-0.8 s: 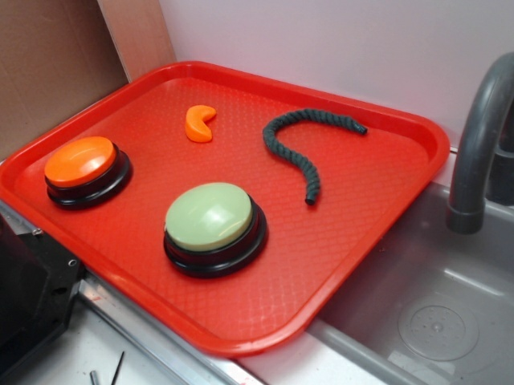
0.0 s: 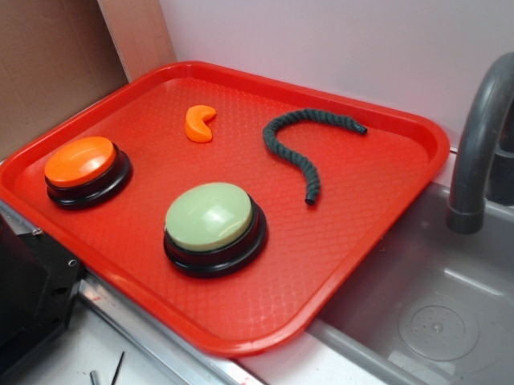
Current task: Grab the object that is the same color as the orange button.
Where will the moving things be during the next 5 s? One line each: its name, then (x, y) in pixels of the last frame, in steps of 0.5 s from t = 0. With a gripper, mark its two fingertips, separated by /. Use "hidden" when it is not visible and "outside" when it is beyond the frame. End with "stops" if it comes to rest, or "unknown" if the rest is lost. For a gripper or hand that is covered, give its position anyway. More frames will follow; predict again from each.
orange toy fruit slice: (199, 124) (199, 124) (199, 124) (199, 124) (199, 124) (202, 124) (210, 119) (209, 121) (209, 124) (202, 94) (186, 38)
robot's right gripper: outside (49, 12)/outside (138, 59)/(200, 42) (170, 104)/(225, 91) (177, 129)/(229, 118) (189, 127)/(227, 116) (197, 121)/(224, 113) (198, 122)/(225, 114) (195, 122)/(222, 114) (189, 97)/(217, 87) (175, 41)/(205, 28)

